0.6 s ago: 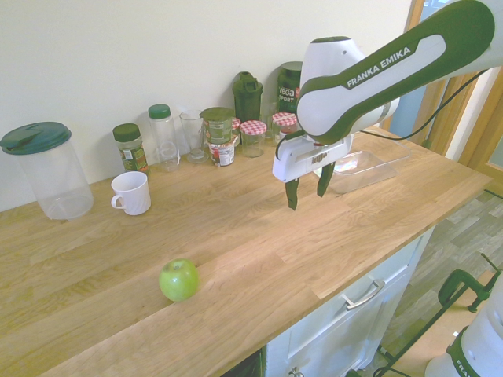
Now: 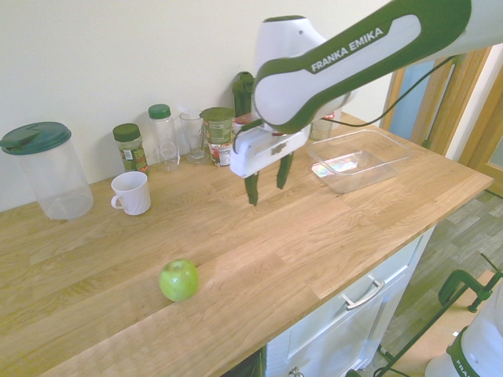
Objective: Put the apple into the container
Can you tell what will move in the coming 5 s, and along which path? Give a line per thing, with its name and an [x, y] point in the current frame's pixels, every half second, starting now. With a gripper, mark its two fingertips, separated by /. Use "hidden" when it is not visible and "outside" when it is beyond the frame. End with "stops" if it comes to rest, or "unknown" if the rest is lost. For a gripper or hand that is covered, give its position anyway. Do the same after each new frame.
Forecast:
green apple: [178, 280] [178, 280] [178, 280] [178, 280] [182, 270] [196, 243] [255, 149] [336, 134] [352, 149] [354, 157] [351, 160]
robot gripper: [254, 205]/[280, 188] [220, 243]/[241, 218] [186, 281]/[203, 247] [170, 298]/[186, 266] [172, 289]/[188, 257] [186, 260]/[203, 230] [242, 159]/[266, 141] [322, 141]/[346, 127] [338, 155]/[361, 143] [340, 161]/[364, 151] [338, 160]/[362, 154]

